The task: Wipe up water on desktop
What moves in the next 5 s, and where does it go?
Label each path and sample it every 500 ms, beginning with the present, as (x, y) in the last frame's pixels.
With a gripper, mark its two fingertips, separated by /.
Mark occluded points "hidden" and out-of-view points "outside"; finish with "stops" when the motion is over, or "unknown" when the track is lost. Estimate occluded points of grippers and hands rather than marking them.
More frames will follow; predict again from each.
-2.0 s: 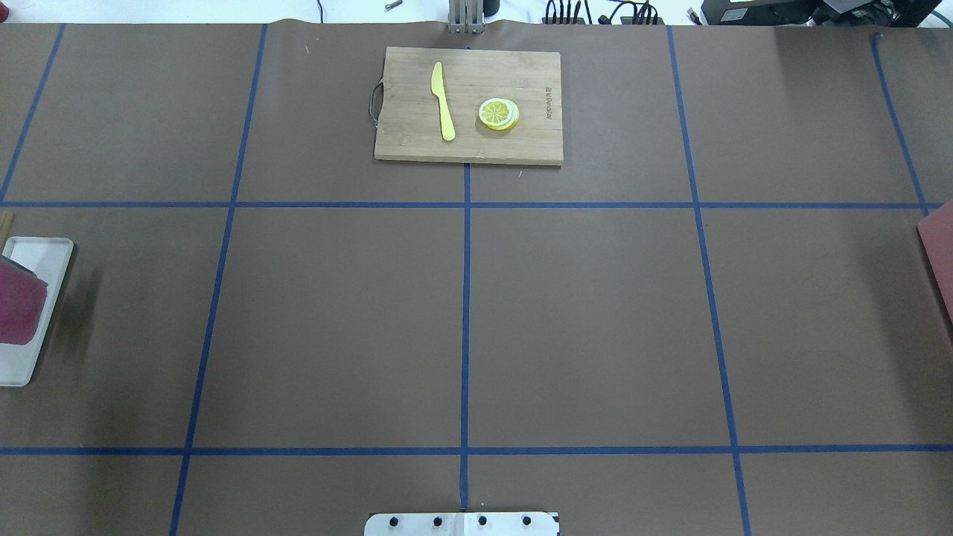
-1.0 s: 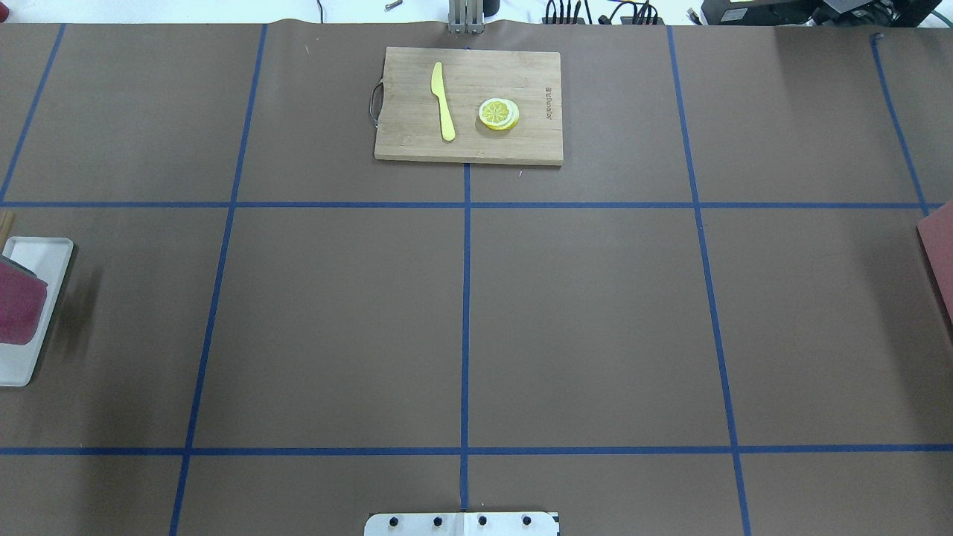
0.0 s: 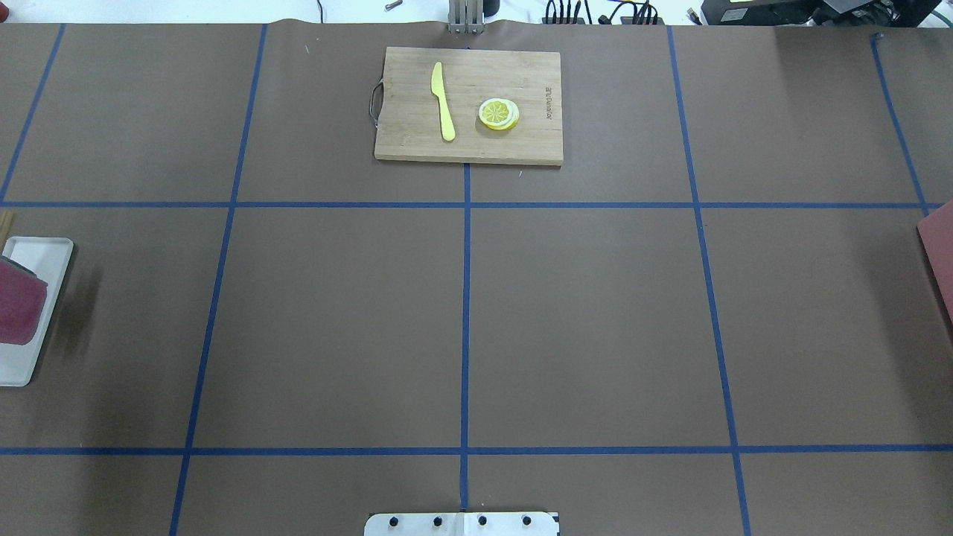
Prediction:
pink cloth: (16, 302) (16, 302) (16, 302) (17, 300) (18, 295) (19, 290) (31, 254) (80, 214) (174, 202) (284, 208) (353, 219)
robot's left gripper: outside outside outside outside outside outside outside (41, 182)/(42, 182) (139, 171)/(139, 170) (264, 182)/(265, 182) (347, 193)/(348, 193)
robot's right gripper: outside outside outside outside outside outside outside outside outside (884, 172)/(934, 177) (796, 174)/(845, 187)

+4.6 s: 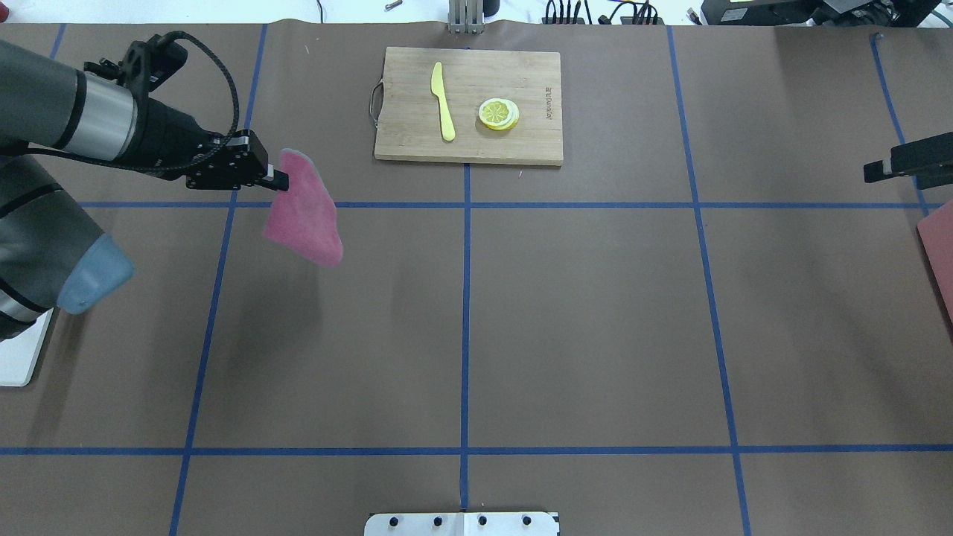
pink cloth: (305, 211) (371, 221) (422, 228) (443, 229) (465, 231) (473, 233) (478, 236) (482, 240) (487, 246) stops
robot's left gripper: (287, 185)/(288, 185) (367, 196)/(368, 195) (421, 201)/(422, 201) (446, 196)/(446, 196) (458, 203)/(459, 202) (467, 205)/(468, 204) (470, 206)/(471, 205) (473, 212)/(474, 211) (478, 220)/(479, 219) stops
robot's right gripper: (863, 175)/(912, 182) (770, 171)/(819, 186) (671, 164)/(721, 186) (620, 167)/(668, 191) (583, 170)/(624, 204) (546, 187)/(580, 221) (521, 181)/(547, 217) (524, 176)/(543, 215) (521, 160)/(533, 204) (508, 165)/(517, 213) (500, 169)/(507, 219)

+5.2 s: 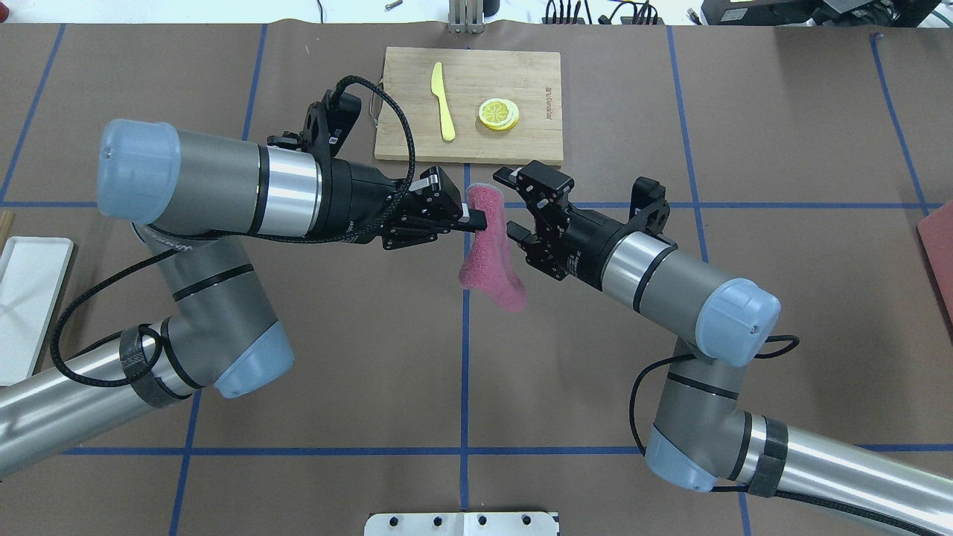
robot's right gripper: (498, 174)/(504, 223) (494, 180)/(501, 229) (494, 182)/(498, 222) (512, 172)/(521, 213) (537, 158)/(561, 199) (549, 165)/(590, 197) (540, 166)/(587, 191) (526, 177)/(574, 197) (510, 185)/(564, 204) (495, 183)/(557, 203) (488, 187)/(551, 206)

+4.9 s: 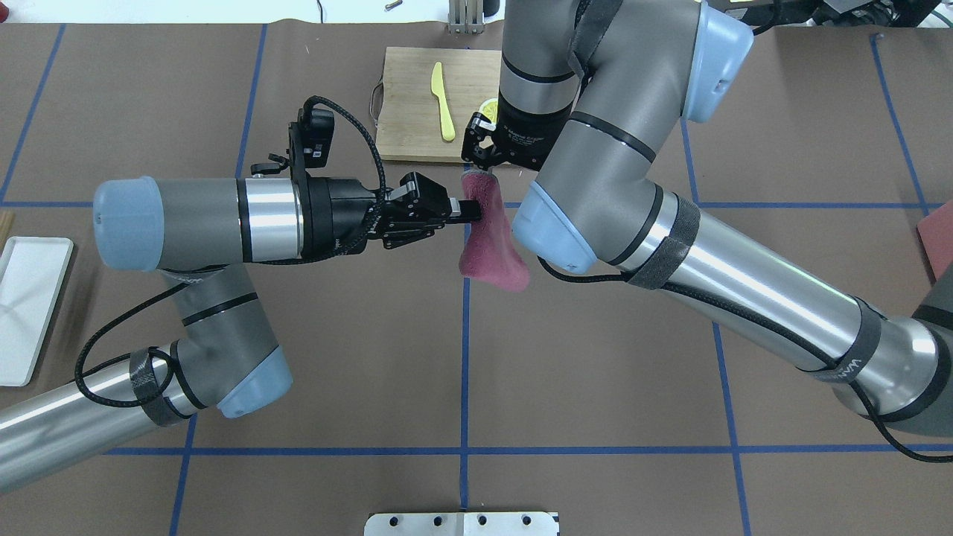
pink cloth: (491, 235) (495, 234) (497, 234) (497, 233) (498, 233) (502, 237) (509, 235) (525, 231) (536, 224) (541, 225) (545, 227)
robot's left gripper: (480, 213)/(480, 212) (485, 208)/(486, 207) (486, 206)/(486, 206) (487, 206)/(487, 206) (485, 207)/(486, 206) (472, 215)/(487, 196) (429, 214)/(453, 187) (333, 160)/(360, 130) (177, 89)/(205, 65) (37, 81)/(62, 71) outside
robot's right gripper: (489, 185)/(552, 205) (483, 195)/(540, 212) (498, 210)/(527, 219) (514, 218)/(517, 219) (517, 219)/(521, 219) (518, 217)/(521, 218) (524, 212)/(527, 213) (542, 205)/(545, 206) (553, 197)/(556, 198) (557, 191)/(560, 192) (562, 197)/(565, 198)

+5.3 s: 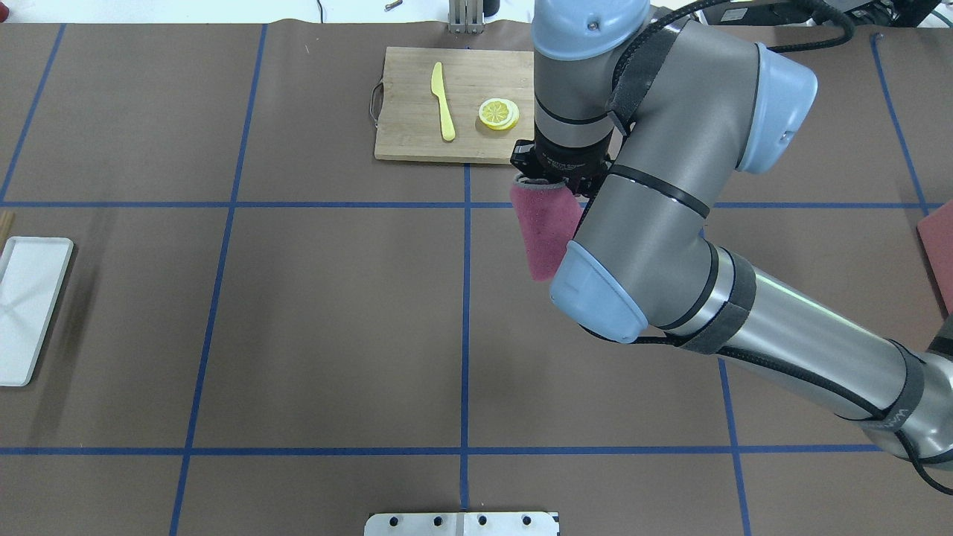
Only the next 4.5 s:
pink cloth: (548, 228) (546, 236) (515, 258) (521, 276) (586, 254) (647, 222) (607, 230) (566, 238) (571, 242) (640, 241)
robot's right gripper: (560, 200)/(563, 201) (554, 203)/(557, 204) (523, 225)/(525, 225) (525, 250)/(527, 251) (591, 228)/(594, 228) (678, 182)/(680, 182) (606, 199)/(609, 200) (530, 209)/(532, 210) (621, 218)/(623, 218) (681, 206)/(684, 207)

